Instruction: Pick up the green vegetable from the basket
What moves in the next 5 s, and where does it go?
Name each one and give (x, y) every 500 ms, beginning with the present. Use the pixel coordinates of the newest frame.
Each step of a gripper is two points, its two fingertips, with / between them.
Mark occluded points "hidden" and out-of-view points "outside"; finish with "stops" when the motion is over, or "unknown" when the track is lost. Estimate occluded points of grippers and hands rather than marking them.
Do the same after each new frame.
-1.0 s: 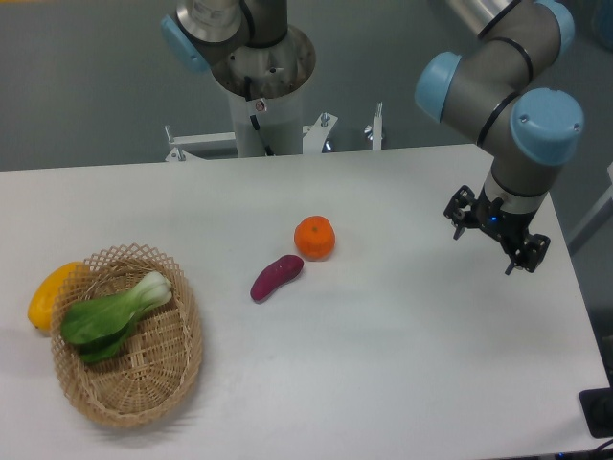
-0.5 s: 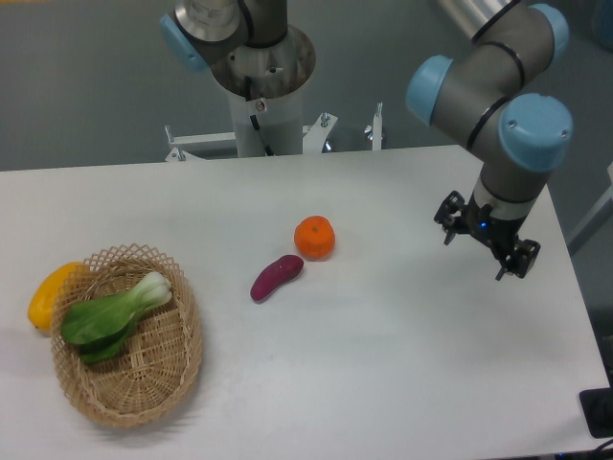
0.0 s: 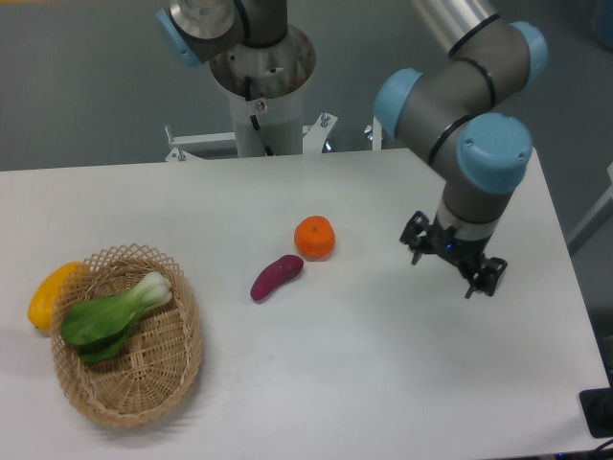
green bok choy: (114, 316) (114, 316) (114, 316) (114, 316) (114, 317) (115, 317) (115, 316) (117, 308) (139, 308) (240, 313) (348, 306)
gripper: (466, 292)/(416, 261) (409, 316)/(358, 286) (298, 346)/(254, 311) (205, 342)/(165, 305) (153, 331)/(116, 295) (144, 340)/(107, 305) (132, 336)/(97, 303) (113, 322)/(103, 314) (122, 320)/(113, 314) (238, 331)/(226, 326) (374, 315)/(361, 311)

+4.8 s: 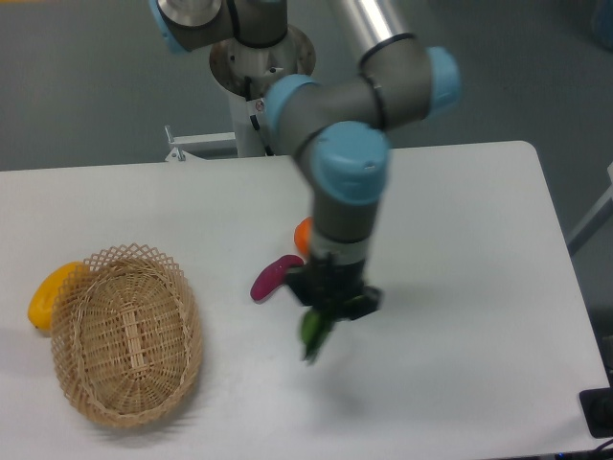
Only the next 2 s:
green bok choy: (324, 313) (396, 292) (456, 273) (469, 268) (480, 266)
gripper: (331, 326)/(317, 321) (439, 291)/(426, 287) (467, 279)/(454, 274) (478, 273)/(465, 267) (493, 272)/(480, 266)

